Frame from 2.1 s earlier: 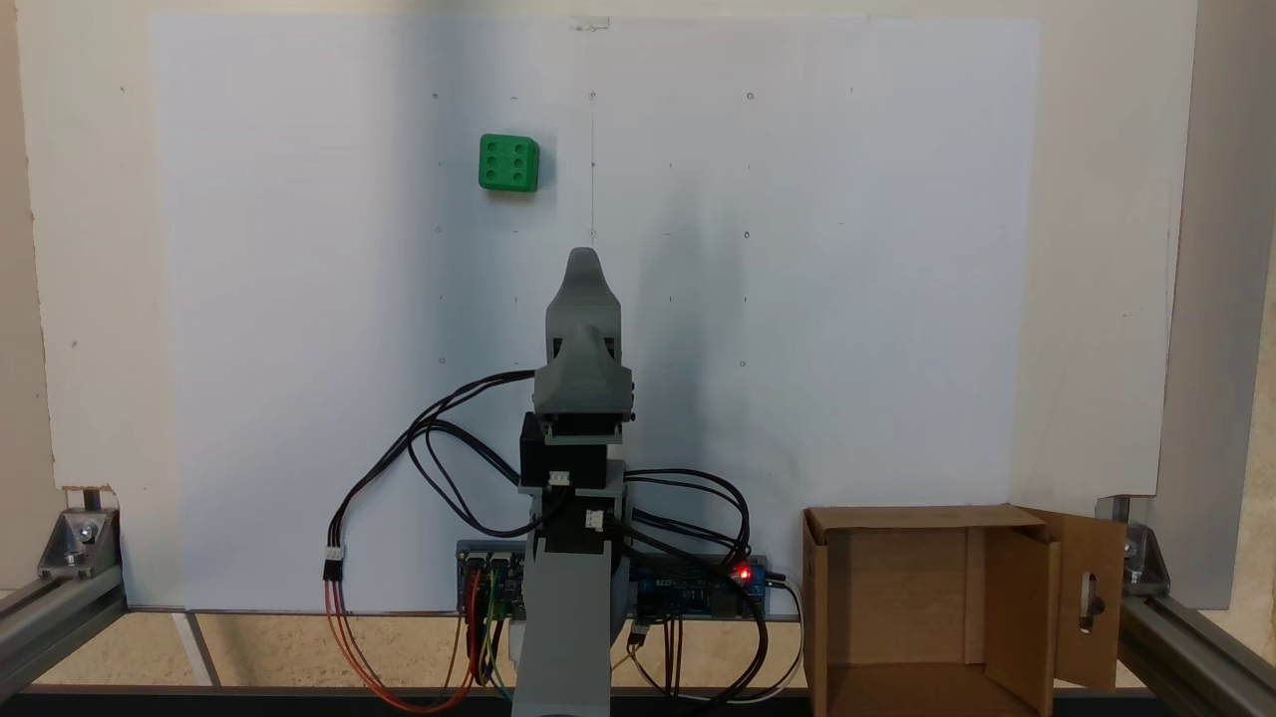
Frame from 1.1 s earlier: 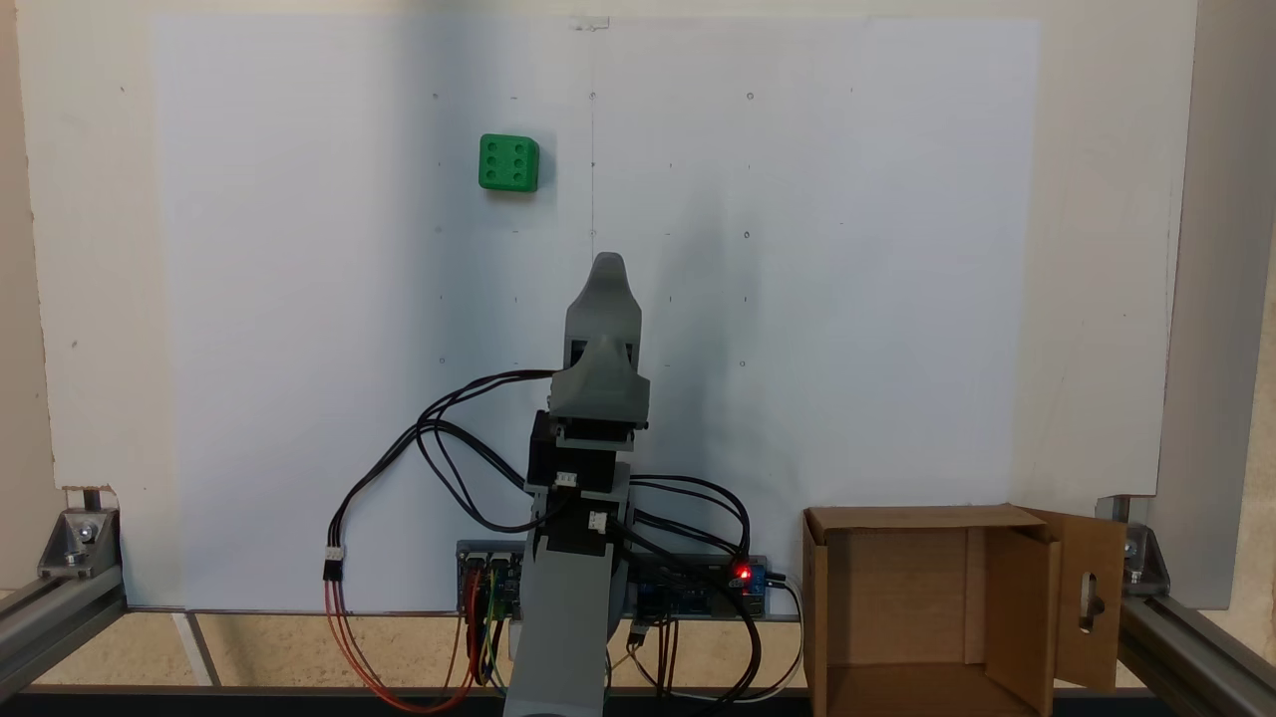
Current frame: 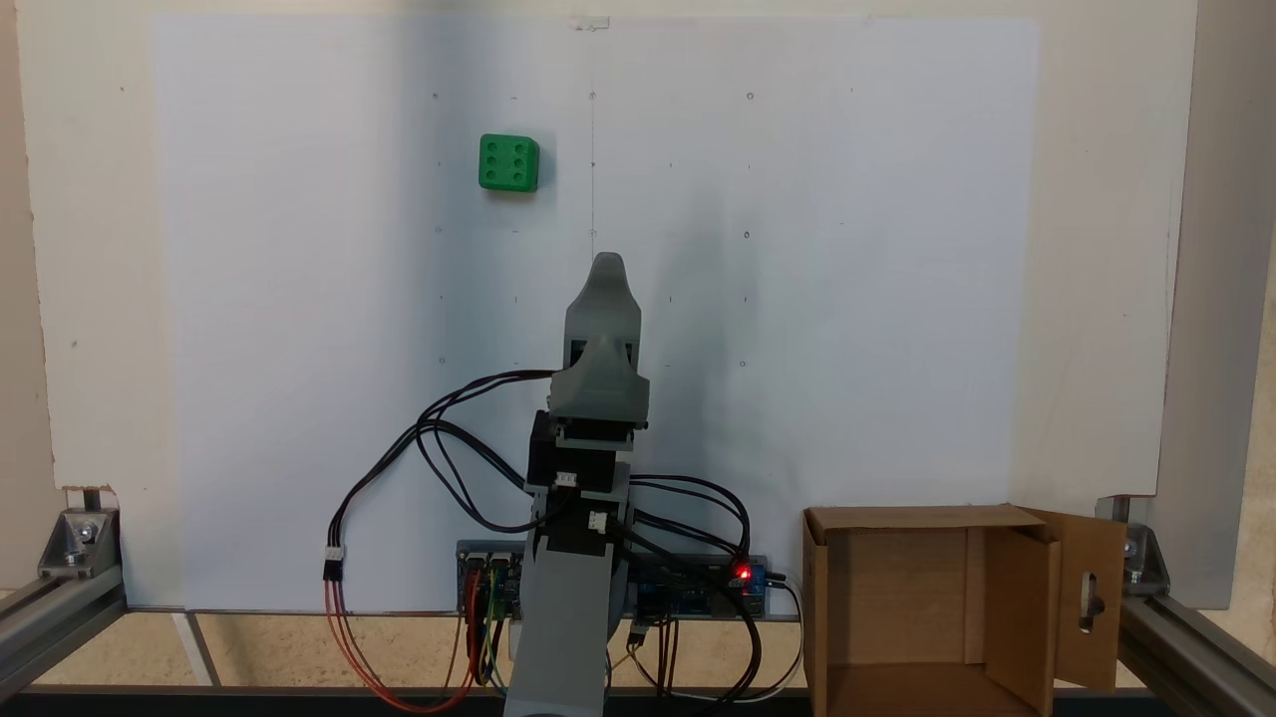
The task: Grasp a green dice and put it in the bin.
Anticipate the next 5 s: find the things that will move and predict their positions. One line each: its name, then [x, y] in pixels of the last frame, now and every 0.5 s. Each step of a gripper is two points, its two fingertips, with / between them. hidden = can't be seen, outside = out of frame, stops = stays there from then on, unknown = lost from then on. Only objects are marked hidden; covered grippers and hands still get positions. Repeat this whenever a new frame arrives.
gripper: [581, 453]/[591, 359] [583, 430]/[592, 344] [646, 229]/[645, 211] [602, 161]/[600, 204] [537, 145]/[533, 233] [473, 33]/[476, 135] [450, 8]/[454, 111] [464, 28]/[466, 126] [450, 15]/[456, 113] [458, 14]/[460, 108] [469, 25]/[470, 114]

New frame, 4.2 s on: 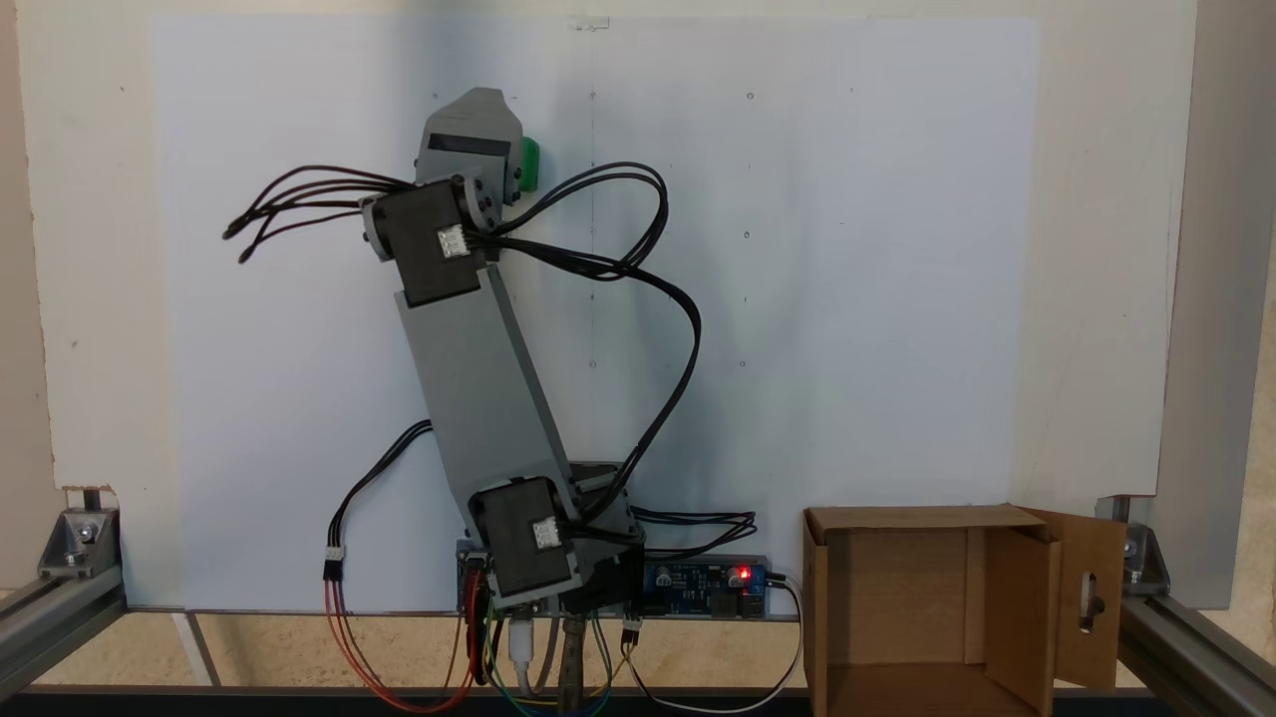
green dice: [508, 163] hidden hidden hidden hidden hidden hidden hidden hidden hidden [959, 603]
gripper: [448, 4]/[452, 102] [465, 22]/[466, 113] [470, 24]/[471, 113] [475, 30]/[476, 115] [482, 25]/[481, 109] [496, 29]/[493, 106] [497, 68]/[494, 108] [503, 89]/[497, 131] [871, 232]/[834, 254] [1161, 683]/[1106, 668] [1098, 691]/[1049, 684]

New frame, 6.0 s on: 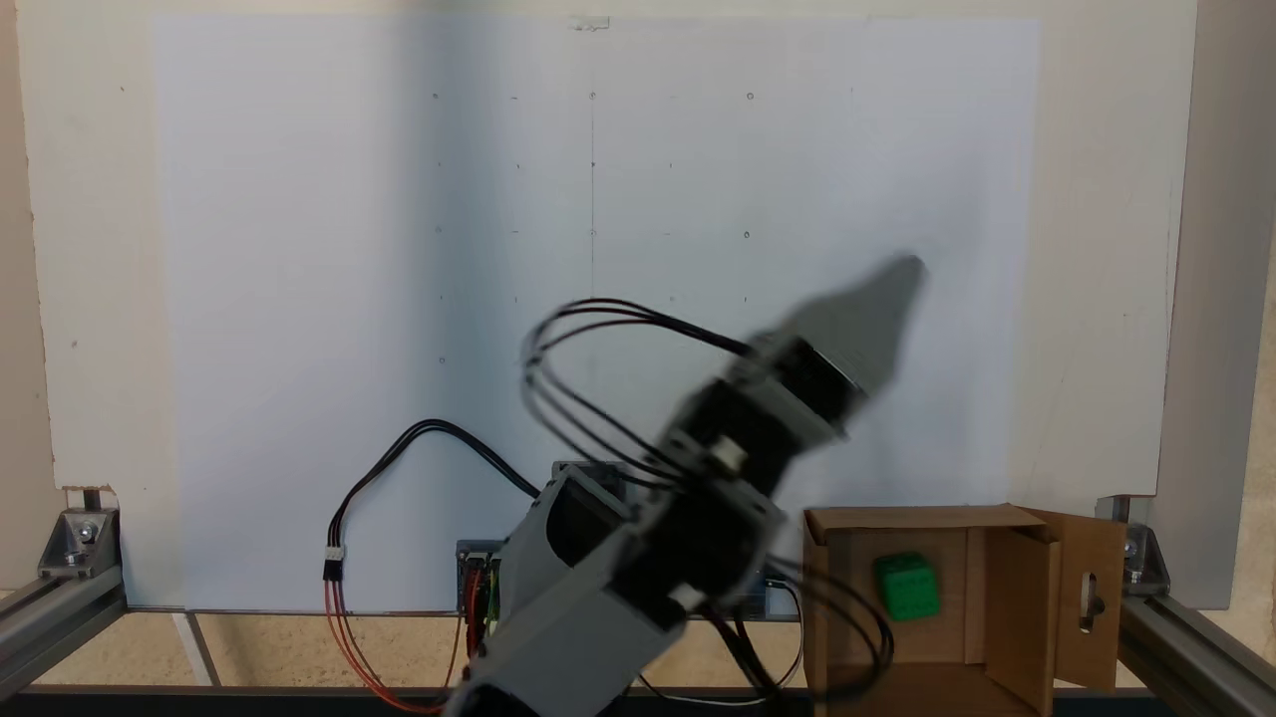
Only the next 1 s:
gripper: [997, 226]/[919, 254] [583, 145]/[587, 183] [588, 187]/[593, 201]

